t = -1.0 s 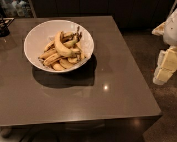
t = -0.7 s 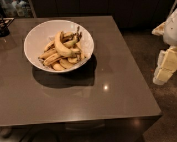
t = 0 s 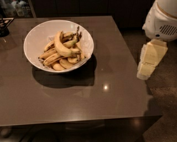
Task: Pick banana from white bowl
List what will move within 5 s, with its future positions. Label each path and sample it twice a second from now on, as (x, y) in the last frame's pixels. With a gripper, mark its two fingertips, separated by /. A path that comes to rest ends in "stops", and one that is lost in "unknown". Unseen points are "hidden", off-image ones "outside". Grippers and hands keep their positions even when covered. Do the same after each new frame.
robot gripper: (142, 78)/(143, 28) (123, 72)/(127, 23) (117, 69)/(122, 21) (100, 59)/(108, 13) (88, 51)/(98, 7) (80, 51)/(95, 10) (69, 51)/(91, 14) (65, 53)/(86, 15) (64, 53)/(85, 15) (54, 55)/(78, 18) (51, 55)/(74, 22)

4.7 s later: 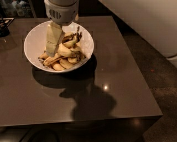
curved yellow banana: (64, 47) (64, 47) (64, 47) (64, 47) (64, 47) (64, 48) (64, 48) (63, 46) (61, 41) (60, 40) (62, 41)
robot gripper: (50, 55)/(76, 19) (51, 55)/(72, 24) (52, 54)/(69, 29) (54, 54)/(67, 37) (54, 55)/(66, 40) (54, 56)/(65, 43) (57, 54)/(64, 45) (58, 53)/(63, 45) (58, 49)/(63, 42) (60, 47)/(64, 39) (66, 47)/(67, 38)

